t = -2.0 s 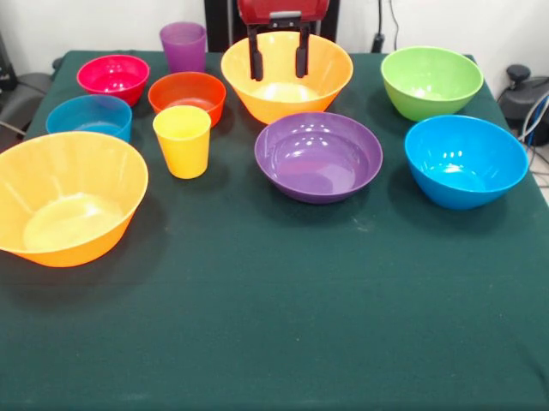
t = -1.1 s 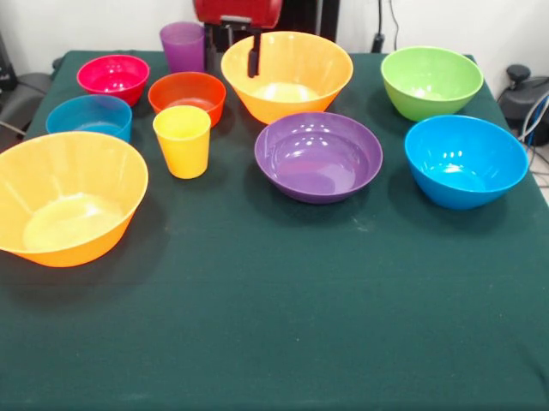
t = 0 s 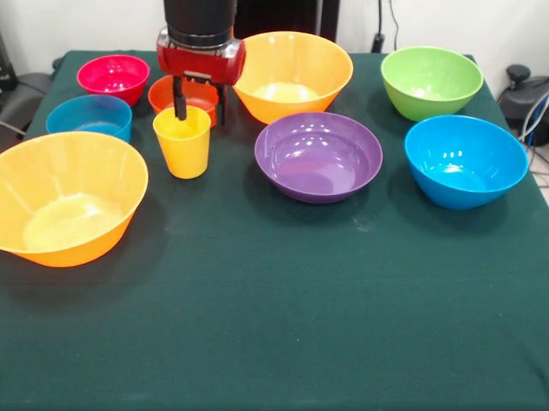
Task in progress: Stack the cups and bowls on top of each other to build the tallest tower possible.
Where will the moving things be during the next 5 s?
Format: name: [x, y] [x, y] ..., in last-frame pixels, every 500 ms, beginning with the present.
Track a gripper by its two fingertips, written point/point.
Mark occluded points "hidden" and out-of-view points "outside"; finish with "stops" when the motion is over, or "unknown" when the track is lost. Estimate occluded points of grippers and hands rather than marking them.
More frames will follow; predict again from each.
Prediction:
yellow cup: [183, 141] [180, 141] [175, 141] [165, 140] [156, 142] [161, 150] [177, 163] [196, 191] [192, 223] [182, 246] [190, 260]
gripper: [218, 126]/[189, 120] [211, 141]/[183, 135] [209, 148]/[182, 143] [191, 149]/[191, 149] [184, 150]/[184, 150] [183, 156]/[183, 156] [204, 170]/[204, 170] [230, 201]/[230, 201] [227, 229]/[227, 229] [212, 259]/[212, 259] [222, 272]/[222, 272]

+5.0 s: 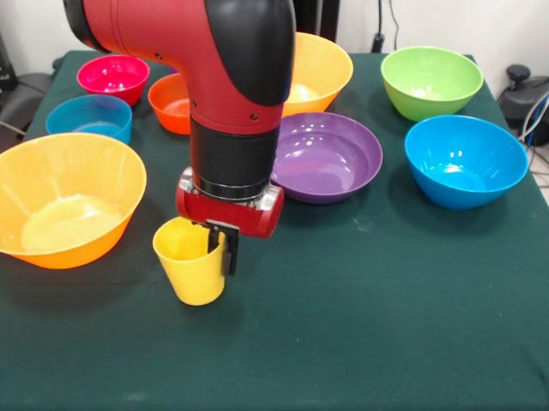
yellow cup: [190, 260] [200, 261] stops
gripper: [222, 272]/[222, 272] [231, 273]/[231, 273] [245, 276]/[211, 266] [244, 266]/[210, 256] [234, 241]/[199, 230] [202, 205]/[167, 194] [168, 175]/[136, 162] [161, 174]/[133, 162] [160, 193]/[132, 182] [170, 200]/[142, 191] [166, 199]/[137, 189]

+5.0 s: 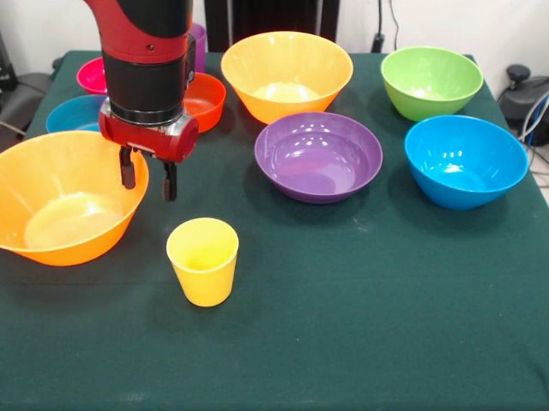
gripper: [166, 198]/[137, 189] [164, 197]/[134, 187] [164, 197]/[134, 187] [167, 196]/[139, 187] [160, 190]/[160, 190] [161, 189]/[161, 189] [175, 193]/[145, 184] stops

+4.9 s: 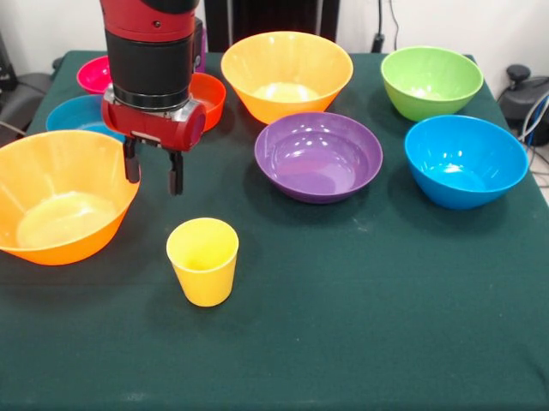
gripper: [172, 192]/[141, 183] [173, 193]/[142, 184] [172, 192]/[142, 183] [168, 190]/[137, 182] [159, 193]/[129, 184] [135, 191]/[131, 190] [136, 192]/[130, 190] [150, 196]/[119, 187] [152, 197]/[121, 188] stops

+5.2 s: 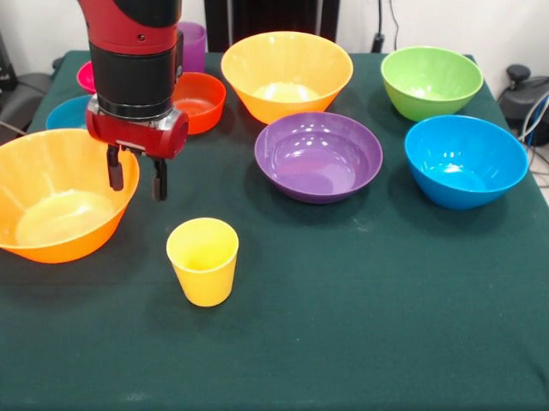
large orange bowl: [54, 194] [58, 195] [59, 195] [57, 195] [57, 193] [58, 191] [53, 189] [39, 184] [9, 168] [2, 149] [2, 133]
gripper: [157, 199]/[126, 190] [142, 195]/[142, 195] [143, 195]/[143, 195] [142, 194]/[142, 194] [127, 178]/[127, 178] [123, 164]/[123, 164] [116, 163]/[116, 163] [85, 151]/[85, 151] [46, 125]/[46, 125] [31, 99]/[31, 99] [14, 77]/[14, 77]

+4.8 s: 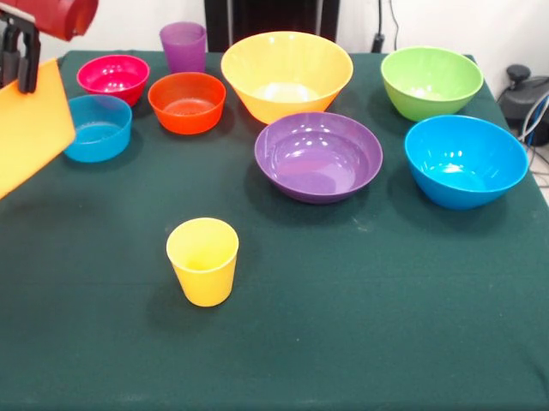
large orange bowl: [0, 139] [4, 123] [26, 116] [58, 122] [115, 134] [178, 147] [213, 140] [260, 139] [356, 143] [434, 165] [433, 218]
gripper: [18, 85]/[18, 85] [16, 60]/[16, 60] [38, 46]/[38, 46] [76, 49]/[76, 49] [139, 56]/[139, 56] [216, 57]/[216, 57] [257, 44]/[257, 44] [305, 34]/[305, 34] [404, 24]/[404, 24] [508, 35]/[508, 35] [488, 109]/[488, 109]

